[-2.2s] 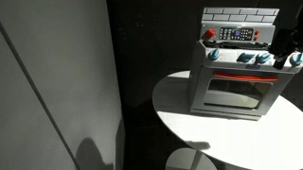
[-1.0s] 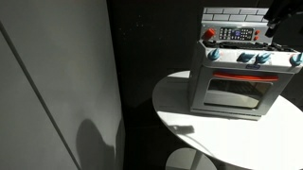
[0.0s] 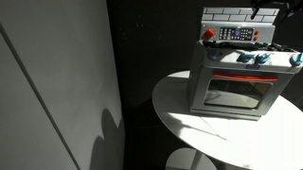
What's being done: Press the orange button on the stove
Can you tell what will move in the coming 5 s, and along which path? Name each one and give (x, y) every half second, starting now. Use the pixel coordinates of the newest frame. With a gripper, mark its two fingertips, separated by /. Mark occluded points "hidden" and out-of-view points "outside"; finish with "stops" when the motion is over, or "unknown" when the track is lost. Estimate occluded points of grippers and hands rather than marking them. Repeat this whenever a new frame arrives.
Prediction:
black robot gripper: (252, 18)/(282, 21) (254, 20)/(282, 22) (255, 21)/(283, 23) (256, 22)/(284, 24) (257, 23)/(285, 25) (253, 26)/(279, 28) (249, 29)/(274, 31) (246, 31)/(271, 33) (253, 29)/(277, 30) (258, 28)/(283, 29) (260, 30)/(286, 30)

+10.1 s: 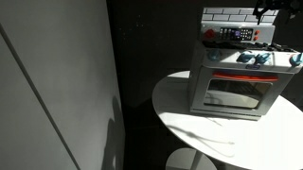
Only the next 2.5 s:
black robot gripper: (258, 25)/(286, 24) (263, 22)/(292, 21) (267, 20)/(297, 19) outside outside outside

